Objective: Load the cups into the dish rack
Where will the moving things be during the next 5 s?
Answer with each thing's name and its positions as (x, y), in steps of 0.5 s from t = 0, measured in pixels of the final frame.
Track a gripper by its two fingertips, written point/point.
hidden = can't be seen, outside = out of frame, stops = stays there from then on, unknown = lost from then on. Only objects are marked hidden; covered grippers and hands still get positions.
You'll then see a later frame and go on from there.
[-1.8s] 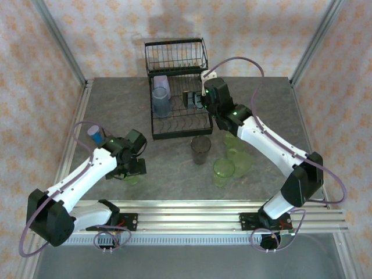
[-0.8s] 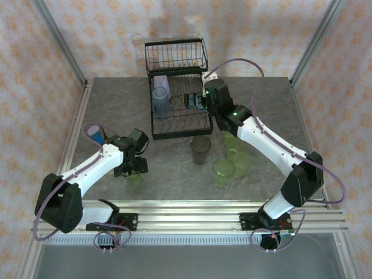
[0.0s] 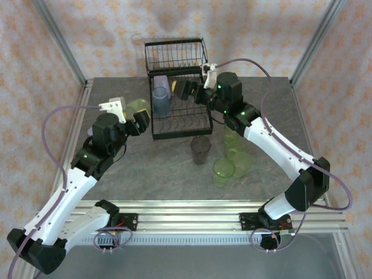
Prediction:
short green cup: (137, 109) (144, 77) (147, 74) (156, 78) (167, 85) (178, 92) (179, 102) (177, 91) (180, 90) stops
robot's left gripper: (126, 114)/(144, 111) (135, 81)/(151, 82) (142, 76)/(155, 79) (147, 76)/(158, 80) (147, 77)/(160, 81) (124, 101)/(145, 104) (118, 114)/(139, 115) stops
robot's right gripper: (175, 85)/(190, 87) (174, 72)/(174, 85) (159, 71)/(157, 80) (155, 73)/(155, 79) (157, 74)/(159, 77) (174, 92)/(185, 90) (175, 103)/(187, 100) (172, 90)/(184, 88) (175, 90)/(186, 88) stops

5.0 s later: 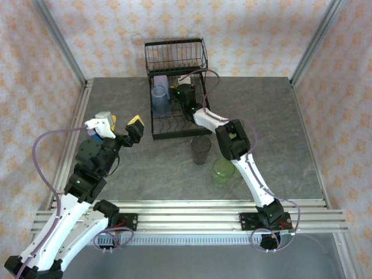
robot's left gripper: (116, 116)/(138, 116) (115, 117)/(137, 116) (115, 117)/(137, 116) (114, 117)/(136, 117) (114, 118)/(136, 118) (115, 119)/(136, 119) (122, 115)/(144, 117) (173, 126)/(193, 138) (188, 132)/(207, 145) (193, 138)/(211, 150) (191, 139)/(209, 151)
robot's right gripper: (173, 88)/(187, 86) (173, 90)/(190, 88) (180, 91)/(195, 89) (181, 91)/(191, 90) (179, 84)/(189, 84) (180, 95)/(192, 94) (185, 84)/(203, 82) (230, 77)/(252, 81) (245, 88)/(267, 95) (247, 90)/(269, 96) (249, 89)/(271, 96)

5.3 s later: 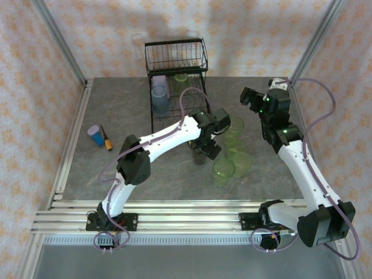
smoky gray cup: (201, 150) (197, 141) (187, 120) (179, 85) (178, 75) (179, 71) (181, 72) (188, 90) (186, 101) (183, 99) (180, 95)
robot's left gripper: (192, 143)/(210, 155) (193, 142)/(208, 152) (173, 118)/(189, 121) (167, 90)/(181, 92) (170, 78)/(180, 80) (171, 77)/(180, 79) (170, 79)/(181, 81) (136, 98)/(155, 101) (124, 113)/(146, 114) (122, 115)/(145, 115) (121, 116)/(144, 115)
robot's right gripper: (248, 90)/(270, 97) (248, 90)/(270, 97) (242, 89)/(262, 97) (217, 67)/(217, 80) (204, 58)/(199, 70) (189, 60)/(186, 69) (188, 63)/(189, 69) (188, 82)/(197, 83) (181, 98)/(192, 96) (177, 91)/(188, 89) (174, 88)/(184, 86)

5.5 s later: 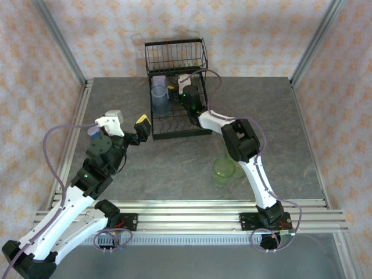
robot's left gripper: (121, 116)/(144, 116) (121, 116)/(144, 117) (121, 116)/(144, 117) (121, 116)/(144, 117) (122, 118)/(145, 118) (141, 115)/(163, 119) (198, 139)/(217, 152) (214, 152)/(232, 168) (216, 158)/(233, 174) (215, 159)/(232, 175) (215, 162)/(230, 179)
robot's right gripper: (171, 87)/(182, 84) (169, 88)/(182, 84) (170, 93)/(185, 88) (172, 90)/(189, 85) (181, 91)/(201, 88) (220, 89)/(243, 89) (259, 93)/(281, 102) (264, 100)/(284, 111) stops

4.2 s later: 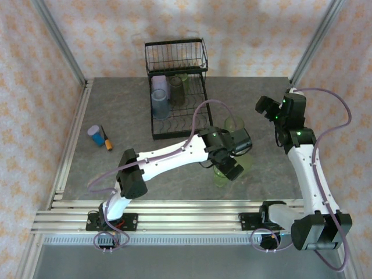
tall green cup: (223, 171) (223, 171) (223, 171) (212, 167) (183, 129) (162, 89) (168, 77) (170, 75) (169, 77) (179, 83) (197, 92)
robot's left gripper: (215, 156)/(232, 172) (215, 160)/(231, 177) (216, 163)/(230, 178) (209, 162)/(222, 176) (165, 126)/(180, 128) (152, 94)/(162, 92) (161, 85)/(168, 83) (162, 84)/(168, 83) (163, 85)/(169, 84) (152, 96)/(165, 95) (117, 114)/(137, 113)
robot's right gripper: (264, 101)/(284, 112) (264, 102)/(284, 112) (264, 101)/(284, 112) (263, 100)/(282, 111) (244, 84)/(252, 96) (206, 82)/(207, 94) (191, 69)/(189, 81) (181, 65)/(178, 76) (179, 65)/(177, 73) (175, 71)/(177, 78) (196, 81)/(207, 83)

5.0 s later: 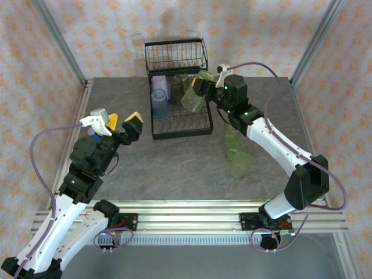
tall green cup: (197, 92) (196, 100) (195, 98) (194, 91) (194, 89) (195, 88) (195, 89) (197, 91) stops
robot's left gripper: (117, 114)/(137, 113) (116, 120)/(137, 118) (118, 123)/(140, 121) (119, 123)/(140, 121) (119, 123)/(141, 120) (120, 122)/(141, 120) (121, 122)/(142, 120) (121, 122)/(142, 120) (121, 122)/(143, 120) (138, 118)/(158, 119) (190, 116)/(209, 123)
robot's right gripper: (196, 81)/(207, 83) (192, 97)/(205, 96) (189, 88)/(201, 87) (188, 81)/(200, 80) (189, 81)/(201, 81) (189, 79)/(202, 80) (188, 80)/(203, 80) (192, 82)/(211, 83) (192, 85)/(213, 84) (217, 86)/(240, 85) (251, 96)/(275, 101)

